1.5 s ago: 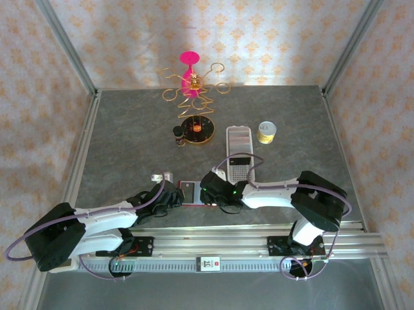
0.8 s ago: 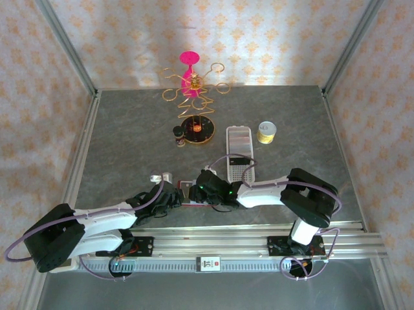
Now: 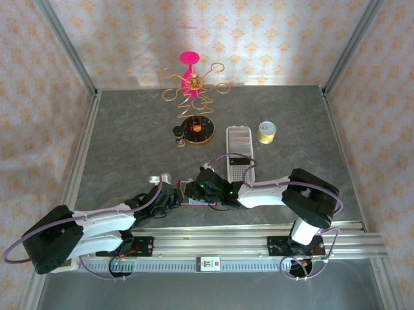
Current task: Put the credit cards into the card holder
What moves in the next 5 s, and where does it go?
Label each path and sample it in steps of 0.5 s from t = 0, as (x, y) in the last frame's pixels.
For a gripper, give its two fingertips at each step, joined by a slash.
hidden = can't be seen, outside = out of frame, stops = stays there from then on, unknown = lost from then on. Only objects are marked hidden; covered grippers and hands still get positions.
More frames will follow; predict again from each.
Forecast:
robot's right gripper: (187, 190)/(192, 191) (188, 188)/(194, 189) (198, 190)/(205, 192) (201, 194)/(210, 195) (195, 193)/(204, 195) (190, 192)/(198, 194) (184, 190)/(192, 192) (177, 188)/(185, 190) (179, 186)/(188, 188) (196, 192)/(207, 193) (195, 194)/(206, 196)

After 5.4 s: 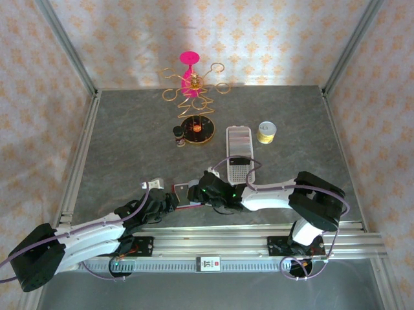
robot's left gripper: (173, 198)/(176, 197) (173, 198)/(176, 197) (164, 197)/(171, 194) (155, 197)/(166, 192) (160, 195)/(171, 191) (162, 194)/(172, 191) (175, 191)/(184, 189) (179, 192)/(187, 190) (179, 191)/(185, 189) (180, 194)/(187, 193) (179, 196)/(186, 195)
robot's right gripper: (190, 194)/(201, 195) (182, 191)/(192, 193) (176, 193)/(185, 196) (175, 189)/(184, 192) (203, 153)/(215, 146) (239, 162)/(245, 146) (242, 159)/(243, 142) (240, 162)/(239, 145) (239, 160)/(238, 148) (239, 158)/(239, 152) (239, 156)/(239, 155)

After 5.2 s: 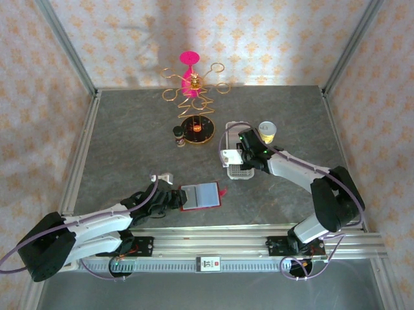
black credit card: hidden hidden (224, 156) (209, 189) (202, 192) (205, 192) (203, 193) stops
robot's right gripper: (239, 154)/(239, 154) (236, 156)/(236, 156) (225, 154)/(225, 154) (209, 187)/(209, 187) (204, 190)/(204, 190) (206, 191)/(206, 191) (204, 191)/(204, 191) (202, 192)/(202, 192) (200, 193)/(205, 195) (204, 193)/(208, 193) (208, 192)/(209, 193)

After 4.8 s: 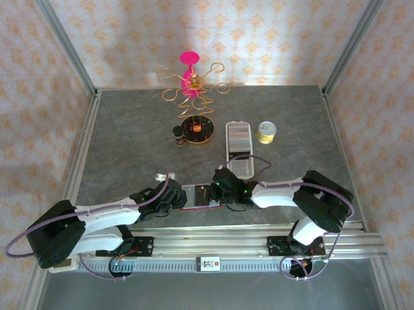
red card holder: (200, 196) (201, 196) (201, 196) (200, 196) (202, 196) (207, 196) stops
black credit card: (202, 195) (204, 195) (204, 195) (203, 195) (205, 195) (211, 196) (214, 196) stops
robot's left gripper: (179, 196)/(184, 196) (179, 196)/(184, 196) (180, 196)/(185, 195) (180, 196)/(185, 195) (180, 196)/(185, 195) (180, 196)/(185, 195) (181, 195)/(186, 194) (203, 197)/(208, 197) (209, 202)/(213, 202) (208, 200)/(212, 200) (205, 201)/(210, 201)
robot's right gripper: (207, 193)/(208, 194) (209, 193)/(212, 193) (210, 192)/(215, 192) (204, 193)/(214, 192) (205, 193)/(216, 191) (215, 194)/(224, 193) (223, 194)/(227, 194) stops

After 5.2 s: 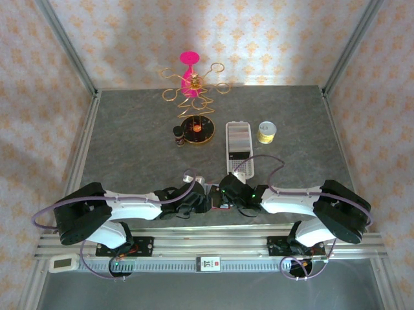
black credit card: (216, 196) (217, 196) (219, 194) (219, 194) (212, 186) (206, 179) (205, 178) (205, 181) (205, 182) (204, 182) (200, 178)
robot's left gripper: (205, 202)/(210, 202) (208, 201)/(212, 201) (212, 197)/(215, 197) (214, 197)/(215, 197) (207, 188)/(207, 188) (200, 182)/(200, 182) (202, 180)/(202, 180) (204, 180)/(204, 179) (205, 178)/(205, 176) (206, 177)/(206, 177) (200, 173)/(200, 172)
robot's right gripper: (225, 194)/(226, 194) (225, 194)/(226, 194) (225, 194)/(227, 195) (225, 195)/(227, 196) (221, 185)/(228, 187) (216, 180)/(220, 183) (211, 184)/(212, 185) (211, 184)/(211, 185) (210, 190)/(210, 190) stops

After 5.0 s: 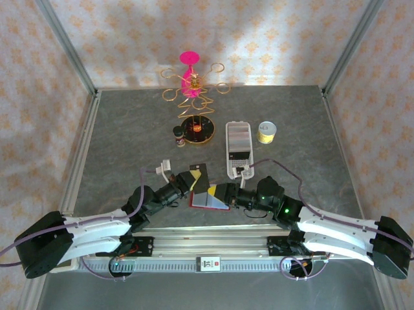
black credit card: (200, 178) (199, 178) (199, 177) (199, 177) (202, 177) (202, 178) (202, 176) (202, 176) (202, 175) (207, 175) (211, 174)
robot's left gripper: (200, 173)/(200, 172) (199, 171)/(199, 171) (199, 171)/(199, 170) (199, 172)/(198, 170) (198, 171)/(197, 168) (197, 172)/(195, 169) (194, 169)/(193, 168) (193, 168)/(192, 167) (191, 167)/(191, 167) (191, 167)/(191, 167) (187, 166)/(187, 166)
robot's right gripper: (209, 190)/(210, 191) (209, 189)/(209, 189) (208, 187)/(208, 187) (208, 188)/(209, 188) (210, 187)/(210, 187) (211, 187)/(211, 187) (211, 186)/(211, 186) (211, 186)/(211, 186) (211, 185)/(211, 185) (213, 185)/(213, 185) (223, 179)/(223, 179)

